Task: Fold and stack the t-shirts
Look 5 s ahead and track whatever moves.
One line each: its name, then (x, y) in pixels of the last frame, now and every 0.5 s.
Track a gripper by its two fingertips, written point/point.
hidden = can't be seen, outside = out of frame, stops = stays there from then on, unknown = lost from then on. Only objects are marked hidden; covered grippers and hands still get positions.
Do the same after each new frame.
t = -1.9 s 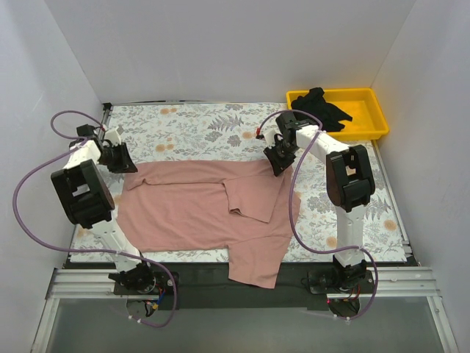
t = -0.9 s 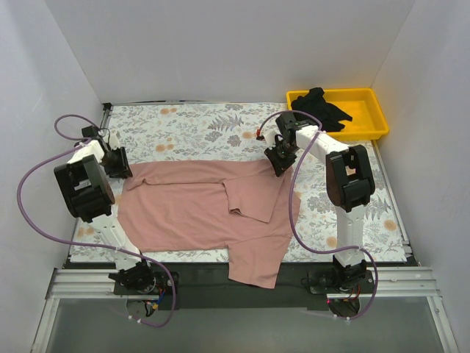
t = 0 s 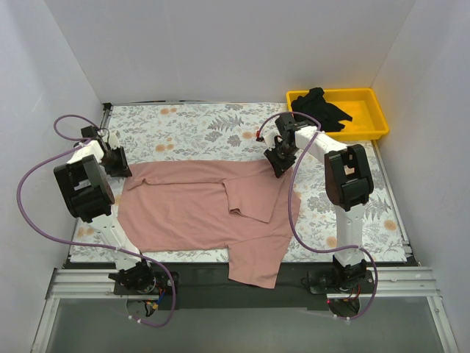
pink t-shirt: (214, 210) (214, 210) (214, 210) (213, 210) (213, 210) (213, 208) (212, 196) (210, 176) stops
robot's left gripper: (129, 175)/(132, 174) (128, 174)/(132, 173) (129, 173)/(131, 172) (124, 165)/(125, 165) (125, 168)/(130, 167) (139, 173)/(143, 172) (138, 162)/(140, 161) (137, 150)/(145, 148) (125, 170)/(139, 173) (132, 182)/(145, 190) (132, 187)/(145, 195)
robot's right gripper: (277, 177)/(280, 174) (277, 177)/(280, 174) (277, 177)/(280, 174) (278, 176)/(280, 174) (277, 177)/(280, 174) (277, 175)/(280, 173) (273, 160)/(275, 157) (268, 142)/(278, 130) (266, 195)/(269, 184) (273, 220)/(275, 210) (268, 223)/(270, 211)

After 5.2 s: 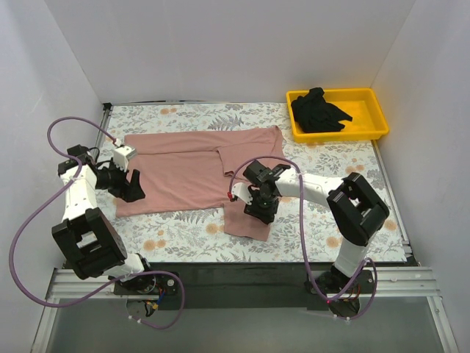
pink t-shirt: (210, 176) (211, 177) (213, 179) (214, 180) (214, 180) (216, 173) (216, 165) (213, 162) stops
robot's left gripper: (132, 187)/(145, 195) (135, 204)/(144, 214) (136, 215)/(139, 223) (132, 218)/(136, 228) (133, 220)/(133, 221) (131, 209)/(132, 210) (127, 182)/(128, 183) (128, 169)/(129, 170) (128, 165)/(129, 166) (132, 164)/(133, 164) (134, 164)/(135, 165)
robot's right gripper: (266, 223)/(268, 213) (275, 217)/(275, 217) (284, 217)/(284, 217) (283, 216)/(283, 216) (283, 216)/(283, 216) (287, 194)/(287, 194) (281, 167)/(281, 167) (277, 147)/(277, 147) stops

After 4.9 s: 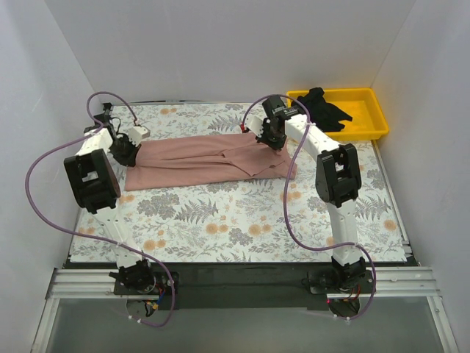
pink t-shirt: (210, 160) (210, 160) (210, 160) (210, 160) (214, 169) (218, 176) (220, 180) stops
robot's left gripper: (134, 164)/(135, 165) (133, 162)/(135, 164) (131, 161)/(139, 164) (140, 182)/(147, 182) (138, 190)/(144, 191) (147, 172)/(154, 178) (244, 176)/(243, 189) (262, 195)/(259, 207) (266, 196)/(264, 203) (267, 198)/(267, 199) (262, 180)/(262, 181)
robot's right gripper: (275, 149)/(275, 149) (276, 150)/(277, 147) (292, 158)/(295, 155) (286, 176)/(288, 175) (293, 184)/(294, 184) (293, 192)/(297, 189) (294, 184)/(298, 183) (293, 185)/(297, 184) (294, 185)/(296, 185) (294, 185)/(294, 185) (290, 168)/(290, 168)

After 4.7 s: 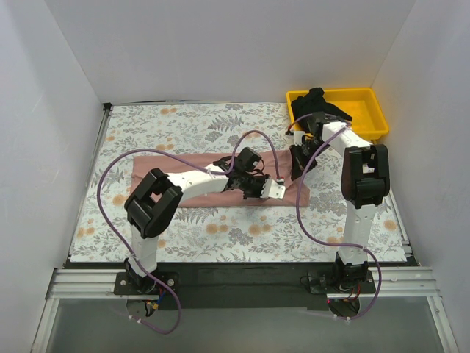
pink t-shirt: (220, 180) (220, 180) (220, 180) (220, 180) (220, 180) (220, 180) (216, 179) (204, 165) (202, 160) (203, 162) (216, 191)
robot's left gripper: (266, 196)/(266, 197) (255, 169)/(255, 170) (248, 160)/(248, 161) (246, 165)/(246, 166) (245, 166)/(244, 170) (216, 150)/(218, 153) (168, 154)/(170, 154) (155, 160)/(157, 160) (173, 172)/(175, 173) (176, 190)/(177, 191) (236, 227)/(236, 228)
robot's right gripper: (292, 179)/(292, 179) (288, 158)/(288, 158) (284, 156)/(284, 156) (285, 170)/(285, 170) (282, 178)/(285, 177) (286, 177)/(287, 176) (278, 192)/(278, 191) (267, 138)/(267, 137) (269, 127)/(273, 123) (274, 142)/(278, 138) (283, 144)/(286, 142)

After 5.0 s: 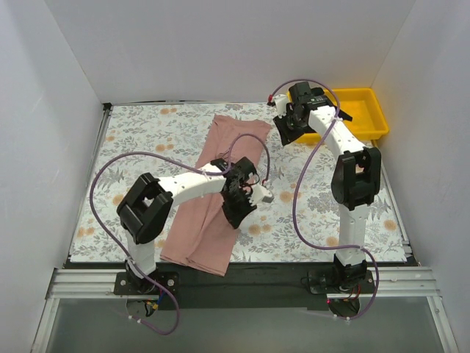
pink t-shirt: (217, 194) (217, 194) (220, 189) (234, 169) (234, 169) (234, 169) (234, 169) (234, 169) (234, 169) (233, 162) (233, 154)
robot's left gripper: (236, 227)/(236, 228) (213, 167)/(214, 168) (193, 162)/(194, 162) (192, 165)/(193, 165) (172, 120)/(189, 128) (200, 201)/(205, 224) (211, 225)/(210, 240) (213, 228)/(212, 237) (215, 233)/(214, 235) (213, 201)/(213, 202) (213, 166)/(213, 168)
robot's right gripper: (283, 144)/(286, 142) (259, 156)/(259, 156) (253, 156)/(253, 156) (255, 131)/(255, 131) (246, 101)/(264, 79) (268, 222)/(263, 198) (269, 236)/(262, 220) (263, 229)/(261, 225) (260, 233)/(260, 233) (257, 206)/(257, 206) (255, 171)/(255, 171)

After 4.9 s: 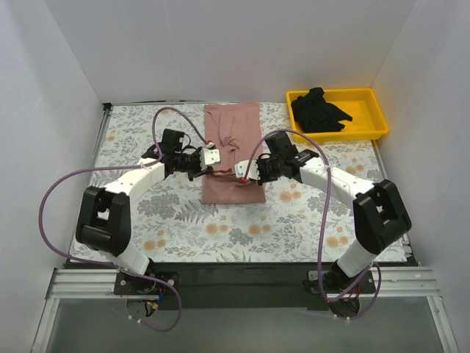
pink t-shirt: (233, 155) (233, 148) (233, 147) (233, 147) (233, 147) (233, 147) (233, 146) (232, 144) (233, 174) (232, 191) (230, 185)
robot's left gripper: (213, 171)/(213, 172) (214, 147)/(215, 148) (212, 147)/(213, 149) (202, 134)/(206, 143) (210, 174)/(213, 184) (209, 185)/(210, 194) (210, 187)/(210, 188) (210, 169)/(211, 170) (207, 196)/(207, 197) (206, 182)/(206, 183) (201, 157)/(201, 158)
robot's right gripper: (256, 174)/(256, 174) (252, 148)/(252, 148) (252, 148)/(252, 145) (258, 137)/(257, 128) (260, 186)/(258, 177) (261, 190)/(259, 184) (260, 186)/(260, 186) (261, 165)/(261, 165) (268, 200)/(268, 200) (264, 180)/(264, 180) (255, 154)/(255, 154)

